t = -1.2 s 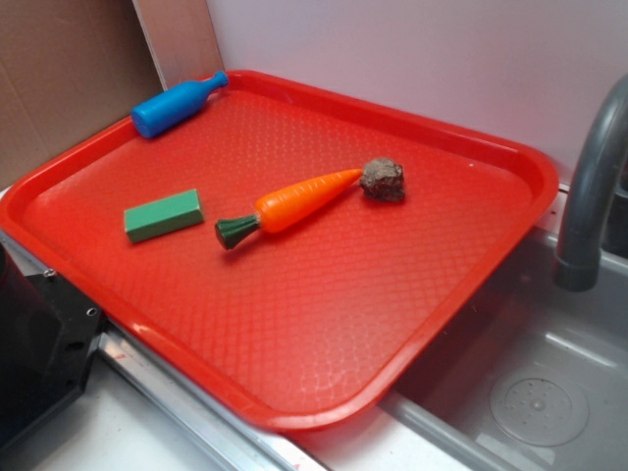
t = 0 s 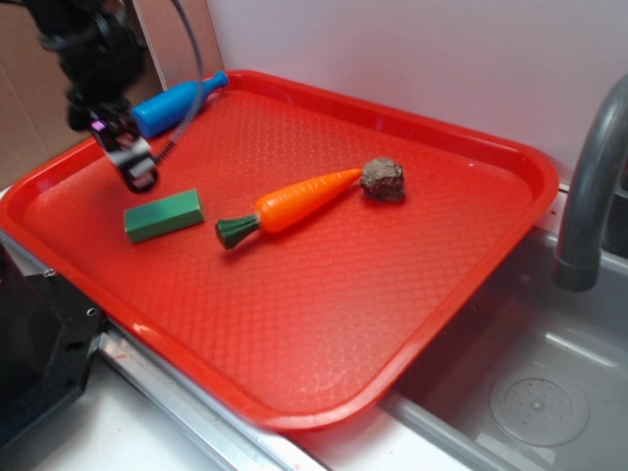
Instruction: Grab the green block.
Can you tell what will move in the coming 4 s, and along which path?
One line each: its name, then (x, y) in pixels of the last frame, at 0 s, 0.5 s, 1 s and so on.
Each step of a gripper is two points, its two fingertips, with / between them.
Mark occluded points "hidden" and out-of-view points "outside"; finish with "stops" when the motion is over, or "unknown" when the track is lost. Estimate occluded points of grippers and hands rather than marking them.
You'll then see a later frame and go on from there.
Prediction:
green block: (164, 216) (161, 230) (159, 244) (156, 248) (154, 243) (151, 239) (131, 237) (104, 200) (82, 89)
robot's right gripper: (121, 147)/(146, 180) (186, 185)/(205, 223) (133, 131)/(152, 171) (176, 192)/(202, 231) (147, 225)/(179, 262) (156, 245)/(187, 281) (176, 254)/(200, 281) (136, 214)/(154, 233) (118, 20)/(147, 31)

